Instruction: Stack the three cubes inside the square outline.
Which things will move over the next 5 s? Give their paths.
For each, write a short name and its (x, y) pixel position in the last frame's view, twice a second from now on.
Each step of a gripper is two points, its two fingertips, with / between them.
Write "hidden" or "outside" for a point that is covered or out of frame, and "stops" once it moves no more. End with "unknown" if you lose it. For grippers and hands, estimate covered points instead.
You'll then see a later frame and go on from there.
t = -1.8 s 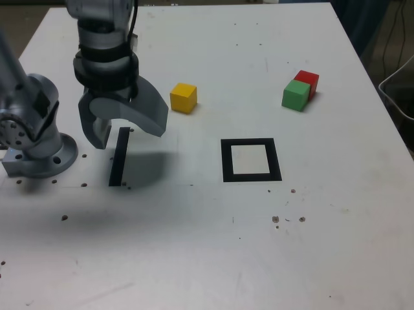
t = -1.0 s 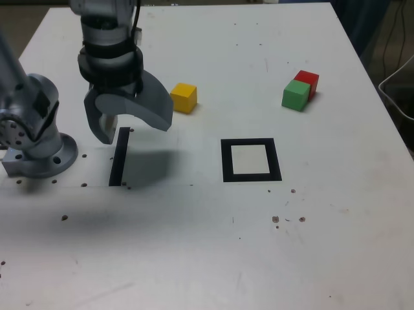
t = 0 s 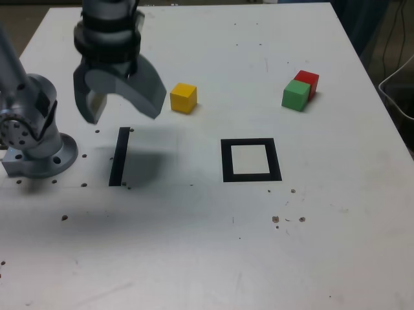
gripper: (158, 129)/(100, 115) (181, 98)/(124, 83) (217, 66)/(162, 53) (254, 38)/(203, 27) (281, 31)/(233, 20) (310, 49)/(262, 36) (331, 66)/(284, 51) (333, 77)/(288, 62) (336, 87)/(293, 73) (333, 95)/(294, 82) (324, 96)/(295, 86)

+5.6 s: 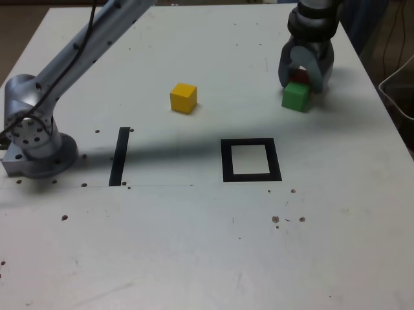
red cube: (301, 84) (306, 67) (279, 41) (220, 88) (222, 127) (234, 134) (246, 141) (252, 150) stops
gripper: (316, 91)/(298, 85) (324, 75)/(306, 70) (299, 48)/(278, 43) (239, 95)/(218, 88) (238, 132)/(215, 127) (260, 148)/(237, 145) (261, 148)/(239, 145) (269, 153)/(241, 151) (291, 152)/(237, 148) (280, 121)/(225, 118) (234, 80)/(183, 67)

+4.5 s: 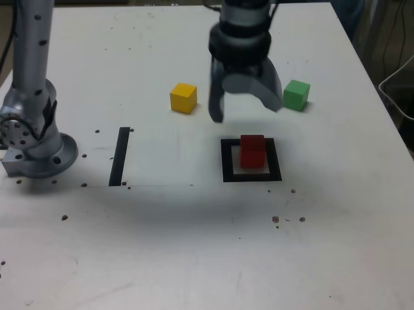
yellow cube: (184, 98) (184, 98) (184, 98) (184, 98) (184, 98) (183, 99) (186, 92) (201, 87) (230, 94) (243, 114) (251, 125)
gripper: (278, 117)/(223, 113) (230, 79)/(180, 65) (207, 82)/(161, 62) (203, 108)/(161, 89) (194, 109)/(171, 99) (183, 109)/(172, 105) (184, 106)/(176, 103) (184, 93)/(177, 91) (231, 106)/(222, 105) (241, 125)/(233, 124) (248, 135)/(240, 134)

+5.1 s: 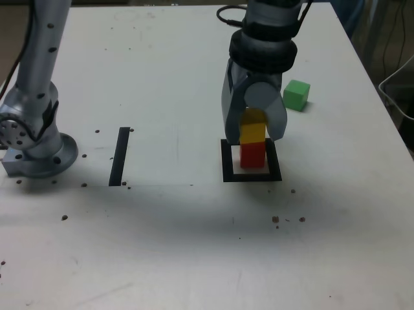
yellow cube: (252, 126) (253, 132) (255, 132) stops
gripper: (249, 136)/(240, 135) (250, 143)/(240, 142) (256, 144)/(243, 143) (295, 148)/(239, 142) (289, 135)/(233, 130) (301, 94)/(241, 84) (304, 80)/(252, 66) (327, 97)/(279, 84) (327, 97)/(283, 85) (316, 104)/(284, 94) (305, 100)/(285, 94)

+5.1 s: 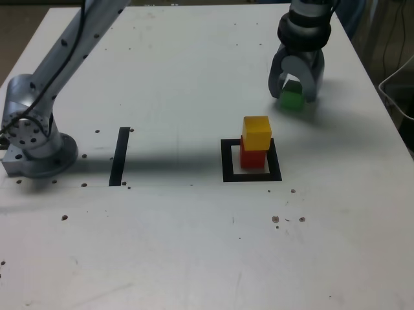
green cube: (293, 96) (291, 94) (266, 78) (249, 83) (250, 101) (259, 112) (256, 113) stops
gripper: (305, 100)/(286, 94) (300, 95)/(288, 92) (276, 79)/(262, 76) (251, 81)/(236, 78) (259, 104)/(243, 102) (267, 113)/(252, 111) (298, 119)/(245, 112) (302, 118)/(241, 110) (268, 83)/(203, 77) (180, 112)/(119, 98) (151, 146)/(93, 134)

